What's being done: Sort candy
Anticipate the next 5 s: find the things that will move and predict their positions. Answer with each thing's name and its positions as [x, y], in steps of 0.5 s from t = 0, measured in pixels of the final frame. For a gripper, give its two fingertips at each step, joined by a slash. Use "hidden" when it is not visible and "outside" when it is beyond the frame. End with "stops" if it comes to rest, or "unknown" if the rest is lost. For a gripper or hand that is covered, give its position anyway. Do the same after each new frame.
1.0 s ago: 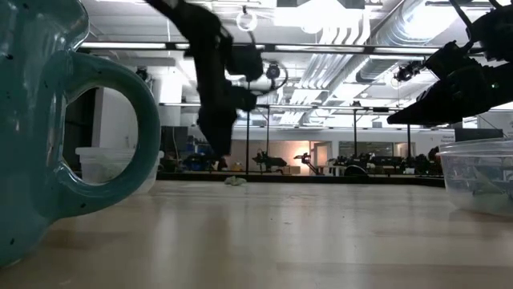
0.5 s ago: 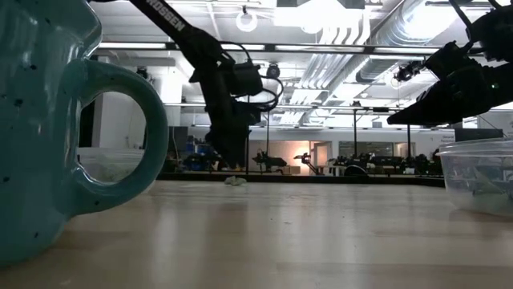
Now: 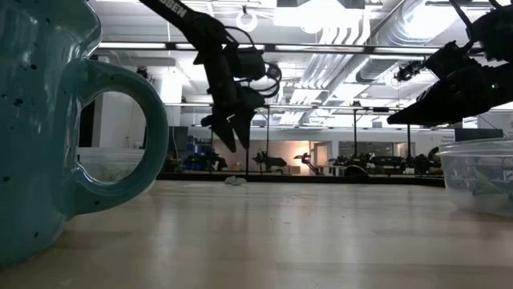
pale green wrapped candy: [235, 181] [235, 181] [236, 181] [235, 181] [235, 181] hidden [146, 130] hidden hidden hidden hidden
robot's left gripper: [232, 143]/[246, 139] [226, 150]/[243, 148] [228, 169]/[246, 167] [228, 172]/[241, 170] [231, 173]/[235, 172] [205, 116]/[206, 116] [133, 106]/[133, 105] [107, 132]/[106, 131] [229, 103]/[227, 97] [178, 69]/[173, 62] [134, 56]/[130, 54]
robot's right gripper: [390, 121]/[389, 121] [390, 120]/[389, 121] [390, 121]/[389, 121] [390, 122]/[389, 122] [390, 122]/[389, 122] [390, 122]/[390, 122] [390, 121]/[389, 121] [390, 120]/[389, 120] [389, 119]/[389, 119] [389, 119]/[389, 119] [389, 79]/[387, 80]

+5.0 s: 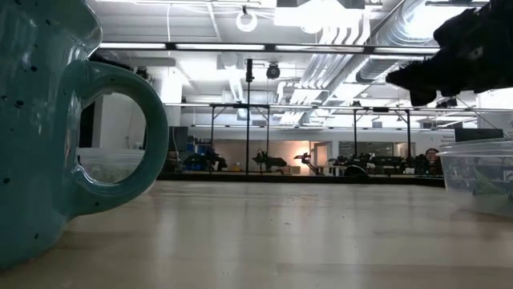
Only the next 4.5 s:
robot's left gripper: [134, 56]/[130, 54] [127, 53]/[122, 50] [125, 50]/[119, 46] stops
robot's right gripper: [389, 79]/[387, 80] [395, 67]/[393, 68] stops

